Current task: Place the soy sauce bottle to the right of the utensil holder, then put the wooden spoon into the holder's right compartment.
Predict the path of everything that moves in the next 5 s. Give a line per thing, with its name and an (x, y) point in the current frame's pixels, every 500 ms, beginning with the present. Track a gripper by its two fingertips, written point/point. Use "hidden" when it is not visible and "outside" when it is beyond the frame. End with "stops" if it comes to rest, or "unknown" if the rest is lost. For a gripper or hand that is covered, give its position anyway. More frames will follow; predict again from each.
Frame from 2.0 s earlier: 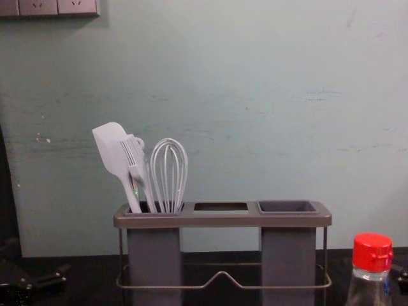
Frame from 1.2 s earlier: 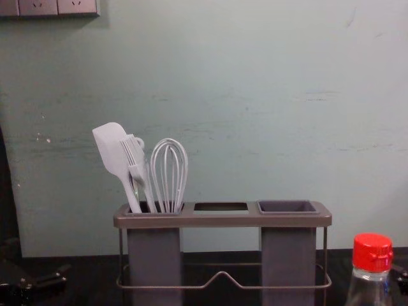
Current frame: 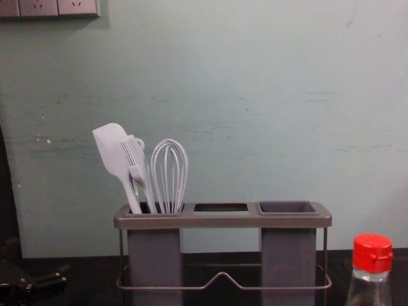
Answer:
soy sauce bottle with red cap: (370, 281) (370, 281) (370, 281) (370, 281) (372, 280) (377, 278) (403, 265) (393, 258) (374, 254) (360, 258) (354, 256)
robot's right gripper: outside outside (391, 272)/outside (335, 268)/(370, 237) (330, 261)/(359, 237) (345, 249)/(359, 238) (387, 203)/(402, 195) (379, 196)/(395, 190) (357, 197)/(374, 192) (342, 205)/(358, 200) (340, 186)/(372, 178)

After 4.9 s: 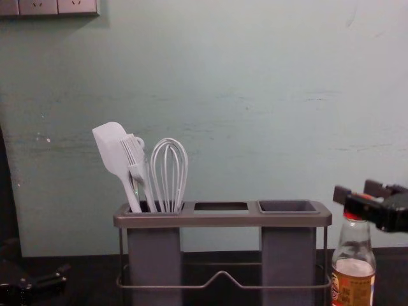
robot's right gripper: (338, 194)/(365, 187) (357, 174)/(401, 162) (369, 174)/outside (322, 253)/(363, 222) outside/(324, 301) outside/(325, 299) outside outside outside outside outside

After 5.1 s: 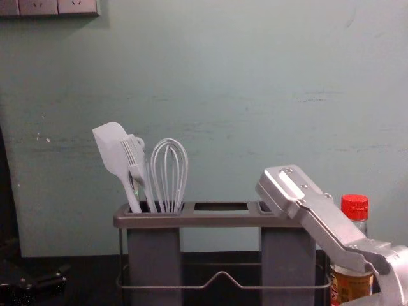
wooden spoon: hidden hidden hidden (251, 303) (293, 278) (340, 243) (346, 237) (330, 203) (314, 170) (288, 122) (274, 103)
robot's right gripper: outside outside outside outside (261, 305)/(299, 274) (297, 231)/(339, 205) (304, 232)/(346, 208) (307, 213)/(348, 190) (266, 137)/(306, 120) (243, 81)/(283, 68) (235, 62)/(274, 52)

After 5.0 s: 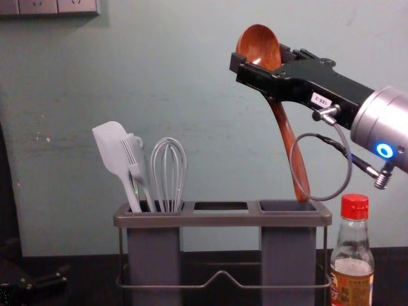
wooden spoon: (274, 103) (272, 113) (274, 156) (276, 181) (274, 193) (271, 210) stops
robot's right gripper: (235, 62)/(274, 52) (236, 70)/(276, 60) (236, 116)/(275, 104) (241, 143)/(281, 130) (241, 140)/(286, 126) (248, 103)/(297, 92) (258, 106)/(310, 94) (270, 147)/(325, 129) (307, 185)/(361, 167) (357, 194)/outside (399, 248)/outside

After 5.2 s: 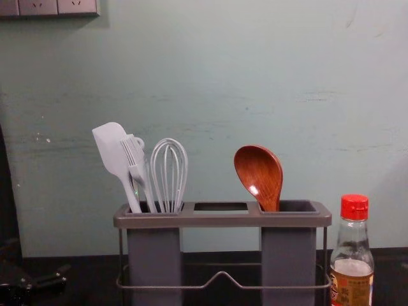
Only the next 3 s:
robot's right gripper: (405, 272)/outside (389, 304)/outside outside stops

